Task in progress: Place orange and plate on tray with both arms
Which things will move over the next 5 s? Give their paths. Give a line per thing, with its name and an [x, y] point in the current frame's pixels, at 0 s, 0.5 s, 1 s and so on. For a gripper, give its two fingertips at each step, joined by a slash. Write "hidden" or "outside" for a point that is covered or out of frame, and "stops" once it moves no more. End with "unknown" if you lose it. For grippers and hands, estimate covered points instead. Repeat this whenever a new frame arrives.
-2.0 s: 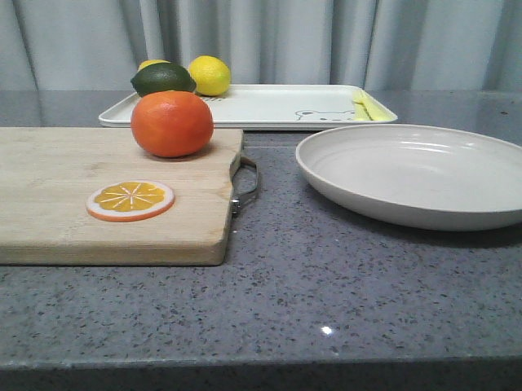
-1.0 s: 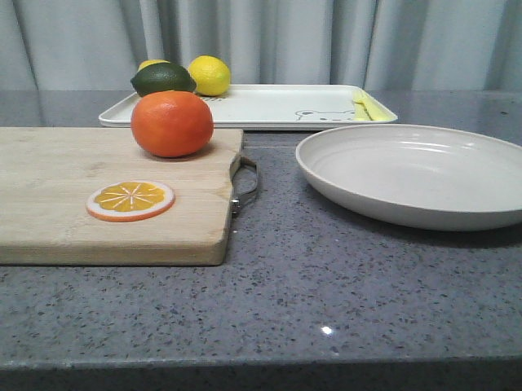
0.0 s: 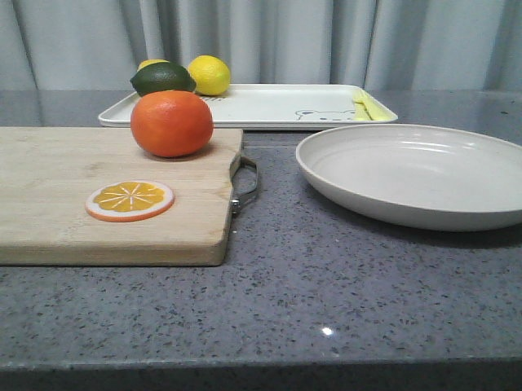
whole orange: [172, 124] [172, 124] [172, 124] [172, 124] [172, 124] [172, 124] [172, 124] [172, 124] [176, 124] [190, 96] [363, 84]
robot's left gripper: outside outside outside outside outside outside [140, 58]/[195, 51] [162, 104]/[216, 101] [160, 115]/[207, 114] [180, 84]/[224, 82] [355, 69]/[411, 69]

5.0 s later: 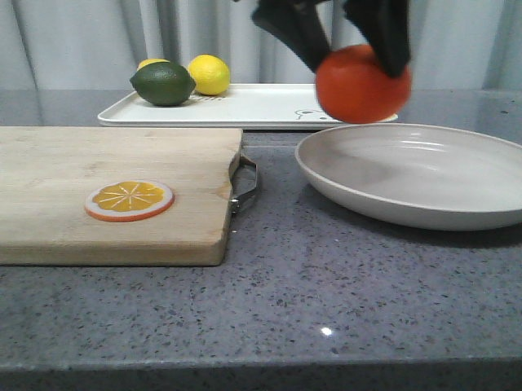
whole orange: [363, 84] [411, 147] [410, 149] stops
robot's left gripper: [355, 69]/[411, 69] [405, 130]/[462, 138] [399, 132]/[468, 141] [411, 72]/[462, 75] outside outside outside outside stops
robot's right gripper: outside outside outside outside outside outside outside outside [515, 141]/outside [510, 169]/outside [517, 176]/outside

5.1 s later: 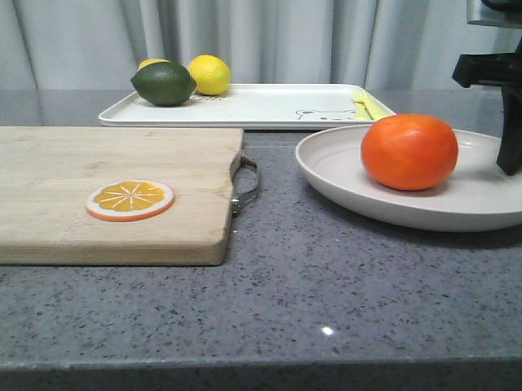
whole orange: [409, 152] [408, 152] [383, 136] [329, 72] [289, 49] [272, 59] [267, 83] [268, 93] stops
round white plate: [427, 176] [425, 176] [403, 158] [353, 90] [305, 64] [285, 72] [277, 89] [277, 97] stops
robot's right gripper: [518, 173]/outside [517, 171]/outside [505, 160]/[511, 162] [443, 79]/[447, 80] [380, 63]/[382, 64] [356, 75]/[358, 76] [348, 92]/[350, 94] [345, 92]/[352, 96] [343, 93]/[360, 102] [353, 72]/[374, 80] [376, 1]/[376, 1]

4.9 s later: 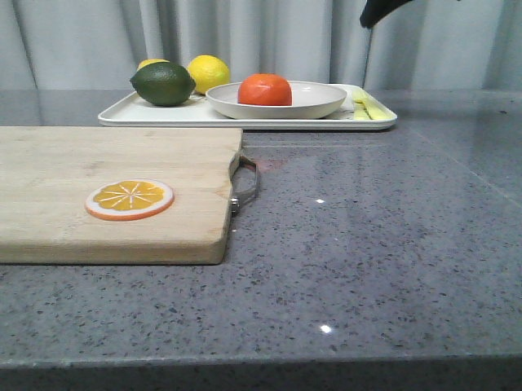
robot's right gripper: [372, 24]/[372, 24] outside outside outside outside outside outside stops

